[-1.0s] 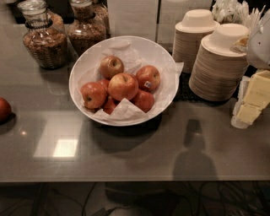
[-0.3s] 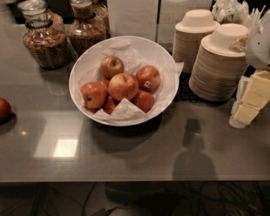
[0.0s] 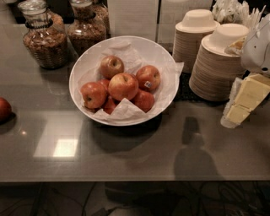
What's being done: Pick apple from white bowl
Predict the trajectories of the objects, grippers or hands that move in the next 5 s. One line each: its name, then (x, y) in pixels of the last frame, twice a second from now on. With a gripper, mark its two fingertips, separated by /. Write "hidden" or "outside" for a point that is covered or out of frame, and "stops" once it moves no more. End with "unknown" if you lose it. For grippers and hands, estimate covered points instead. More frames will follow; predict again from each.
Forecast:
robot gripper: (227, 125)/(226, 50) (220, 123)/(221, 49) (213, 121)/(217, 50) (182, 110)/(189, 44) (156, 105)/(164, 46) (132, 104)/(139, 51) (126, 106)/(134, 49) (126, 110)/(135, 48) (121, 112)/(131, 55) (120, 111)/(128, 63) (119, 106)/(125, 68)

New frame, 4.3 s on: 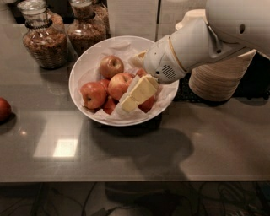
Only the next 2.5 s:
robot gripper: (120, 112)/(129, 62) (119, 107)/(126, 66) (118, 103)/(123, 71) (118, 100)/(121, 74) stops

